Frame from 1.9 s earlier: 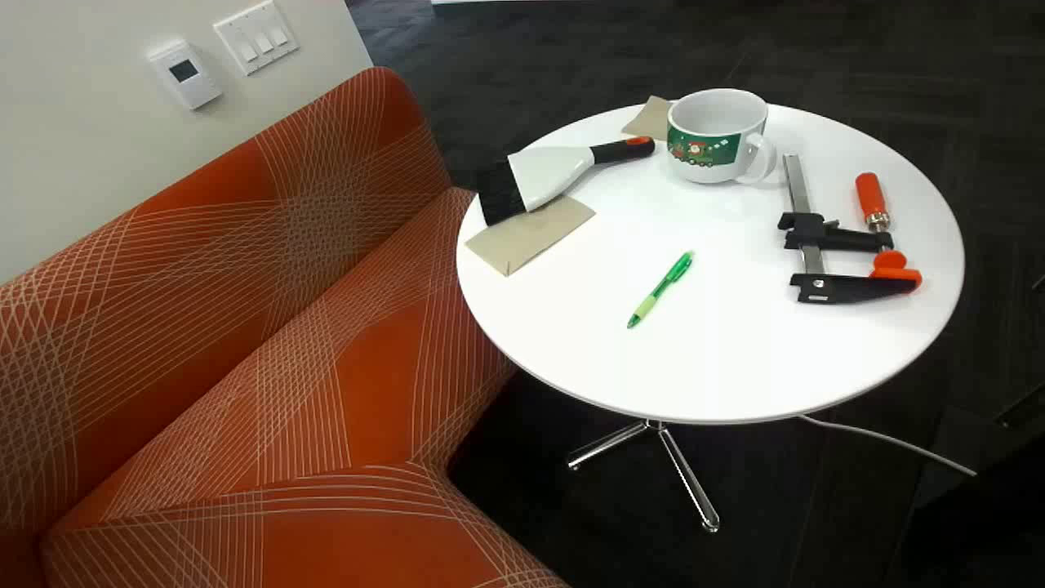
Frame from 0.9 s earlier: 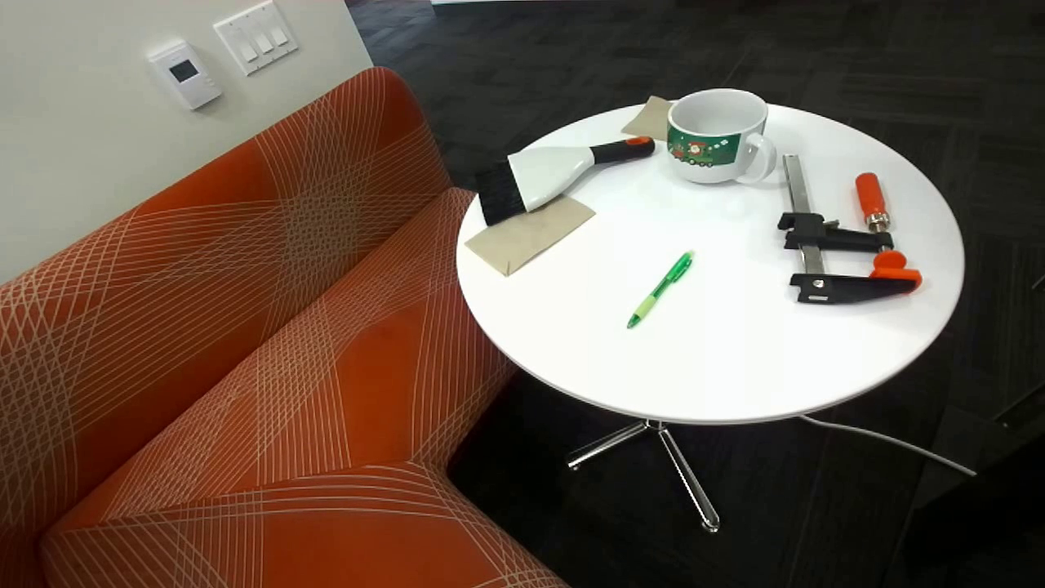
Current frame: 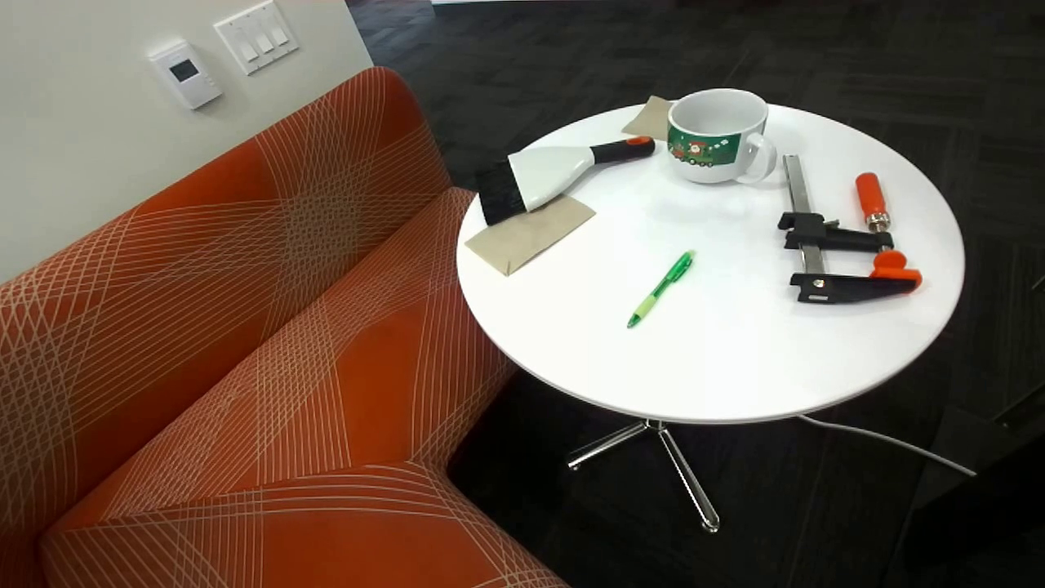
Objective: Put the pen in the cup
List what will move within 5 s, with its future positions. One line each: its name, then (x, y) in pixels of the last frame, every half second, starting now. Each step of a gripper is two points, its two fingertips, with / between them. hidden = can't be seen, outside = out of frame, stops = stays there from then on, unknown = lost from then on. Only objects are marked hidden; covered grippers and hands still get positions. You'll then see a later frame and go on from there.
gripper: outside outside/(840, 31) (756, 26)/(826, 69) (688, 128)/(762, 172) (681, 202)/(759, 245) (678, 205)/(757, 245) (657, 225)/(731, 256) (640, 251)/(712, 281) (634, 270)/(707, 299) (631, 282)/(695, 307) (646, 296)/(668, 305)

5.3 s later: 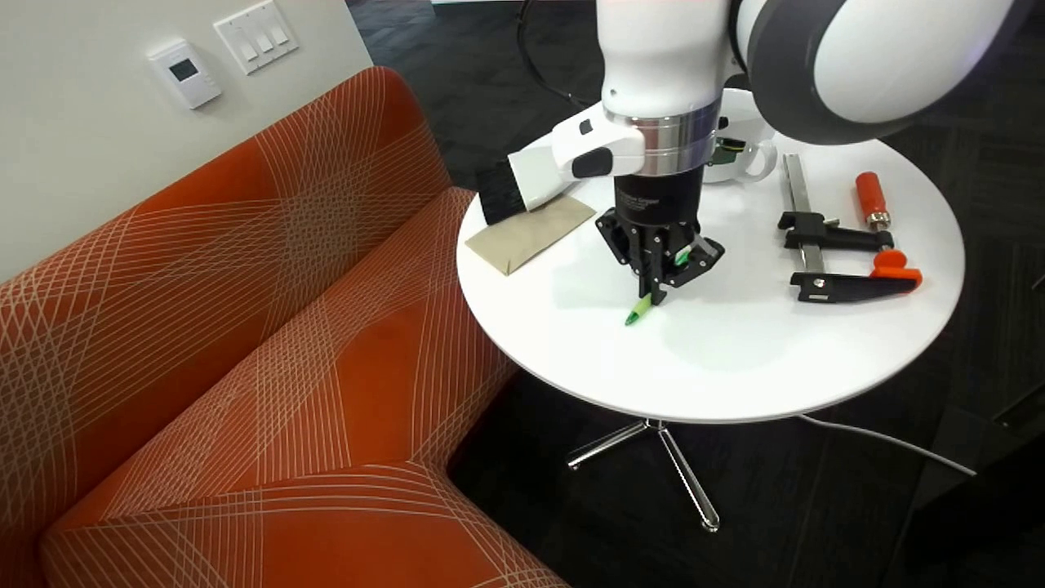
green pen: (660, 284) (641, 224) (646, 121) (675, 40) (680, 37) (689, 9) (718, 0) (696, 3) (697, 3) (683, 5) (684, 36)
gripper: (648, 295)/(657, 299) (622, 231)/(628, 236) (618, 124)/(623, 129) (649, 35)/(652, 41) (651, 47)/(654, 52) (661, 6)/(661, 14) outside outside outside outside outside/(677, 3)

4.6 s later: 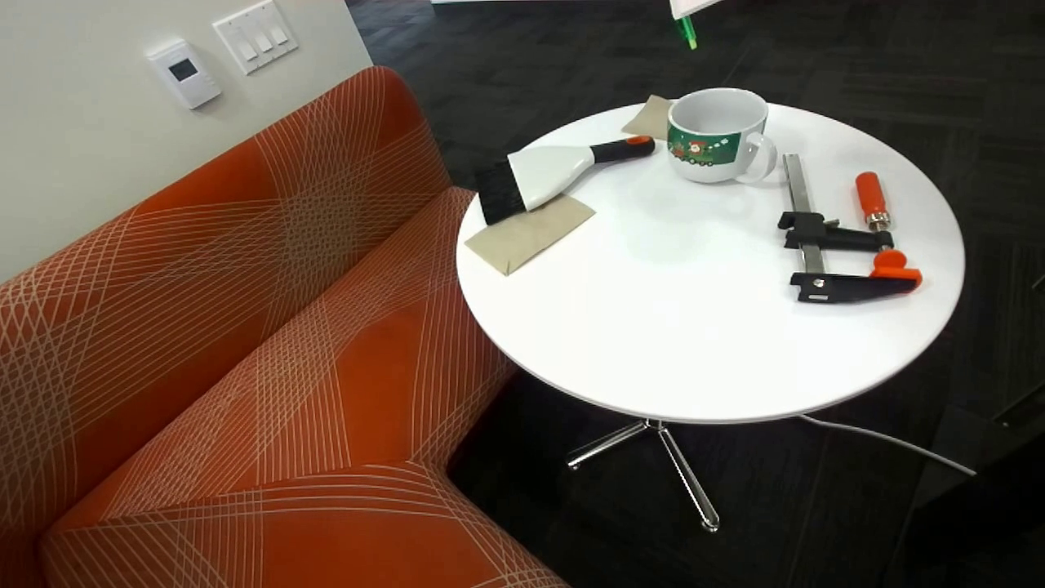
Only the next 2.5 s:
green pen: (679, 5) (686, 44) (692, 83) (698, 118) stops
gripper: outside (689, 6)/(681, 10) (706, 44)/(697, 48) (716, 67)/(694, 77) (733, 43)/(671, 68) outside/(660, 15)

